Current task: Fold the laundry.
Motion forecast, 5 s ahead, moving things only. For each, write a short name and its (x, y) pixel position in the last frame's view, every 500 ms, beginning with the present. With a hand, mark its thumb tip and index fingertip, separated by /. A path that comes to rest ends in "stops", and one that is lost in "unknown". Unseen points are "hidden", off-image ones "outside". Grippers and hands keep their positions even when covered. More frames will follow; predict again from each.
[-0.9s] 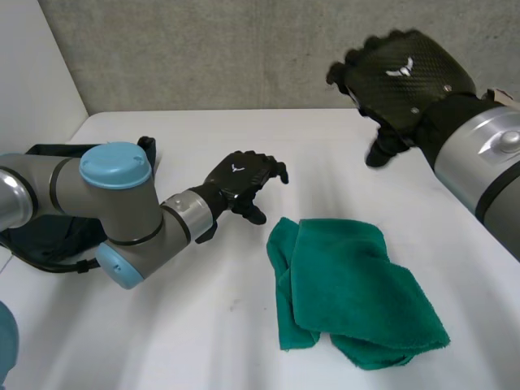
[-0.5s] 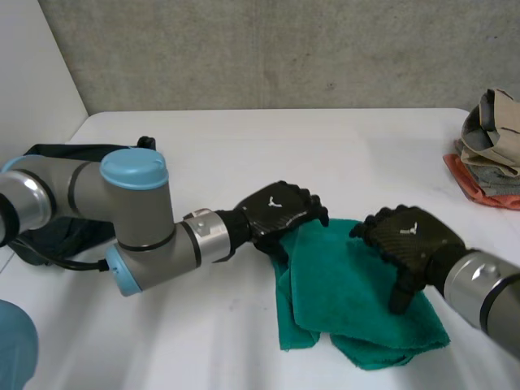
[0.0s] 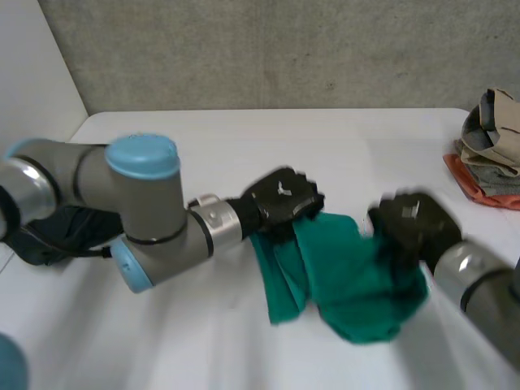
green towel: (340, 275) (299, 260) (258, 245) (250, 242) (257, 152) (250, 209) (250, 228) (252, 220) (255, 212) (264, 207) (320, 194)
left robot hand: (289, 237)/(317, 213) (248, 235)/(276, 197) (207, 233)/(234, 180) (218, 266)/(240, 225) (211, 139)/(217, 116) (209, 223)/(220, 187) (187, 256)/(205, 210) (191, 257)/(204, 201) (203, 257)/(207, 190) (238, 255)/(237, 185) (227, 242)/(224, 211)
right robot hand: (392, 270)/(376, 236) (373, 251)/(359, 200) (353, 233)/(341, 165) (303, 272)/(302, 214) (316, 112)/(311, 83) (303, 182)/(286, 140) (331, 240)/(322, 182) (321, 216)/(308, 167) (298, 177)/(278, 142) (288, 163)/(262, 130) (364, 100)/(336, 64)

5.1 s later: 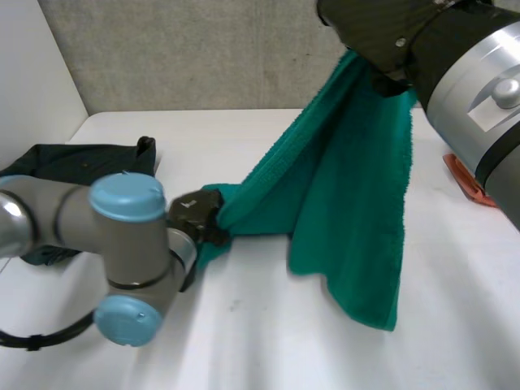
green towel: (331, 192) (276, 219) (252, 96) (252, 191) (258, 208) (278, 238) (277, 136) (263, 107) (270, 182) stops
left robot hand: (224, 239)/(222, 216) (151, 176)/(162, 156) (148, 110)/(158, 91) (145, 237)/(152, 213) (136, 262)/(148, 241) (129, 290)/(150, 266) (134, 97)/(143, 78) (127, 129)/(134, 108) (146, 237)/(156, 214) (140, 234)/(150, 211) (134, 231)/(144, 207)
right robot hand: (379, 87)/(351, 50) (367, 156)/(352, 138) (383, 89)/(372, 65) (377, 227)/(361, 204) (394, 244)/(377, 221) (430, 253)/(409, 235) (422, 100)/(409, 76) (402, 117)/(389, 93) (394, 208)/(377, 186) (398, 211)/(381, 189) (401, 214)/(385, 192)

